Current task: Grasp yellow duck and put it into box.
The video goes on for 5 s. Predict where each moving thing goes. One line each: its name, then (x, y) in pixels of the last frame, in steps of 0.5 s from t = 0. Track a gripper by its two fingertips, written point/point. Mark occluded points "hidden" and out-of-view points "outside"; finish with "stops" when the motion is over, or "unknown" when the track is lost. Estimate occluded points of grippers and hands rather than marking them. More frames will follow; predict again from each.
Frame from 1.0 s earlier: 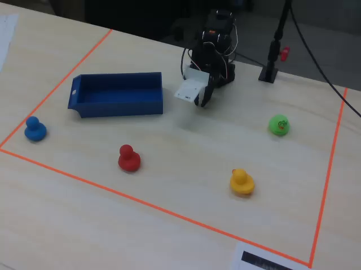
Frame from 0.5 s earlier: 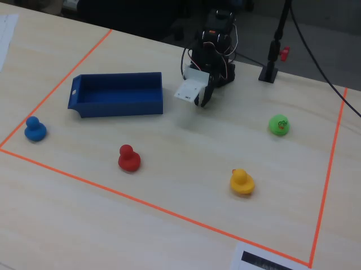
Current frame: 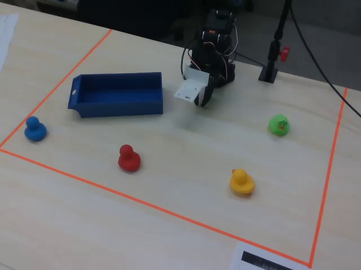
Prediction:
gripper: (198, 106)/(200, 107) (198, 106)/(200, 107) (198, 106)/(200, 107) (199, 107)/(200, 107) (196, 90)/(220, 95) (215, 123)/(243, 132) (223, 144)/(250, 154) (231, 156)/(259, 166) (235, 165)/(262, 176) (233, 173)/(261, 184) (230, 180)/(234, 181)

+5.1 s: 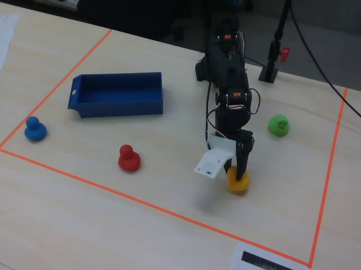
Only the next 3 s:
yellow rubber duck: (238, 179) (184, 112) (119, 70) (116, 94) (97, 97) stops
gripper: (231, 180)/(234, 181) (182, 117)/(184, 117) (116, 66)/(117, 68) (117, 78)/(122, 91) (180, 95)/(180, 95) (199, 107)/(199, 107) (198, 106)/(198, 107)

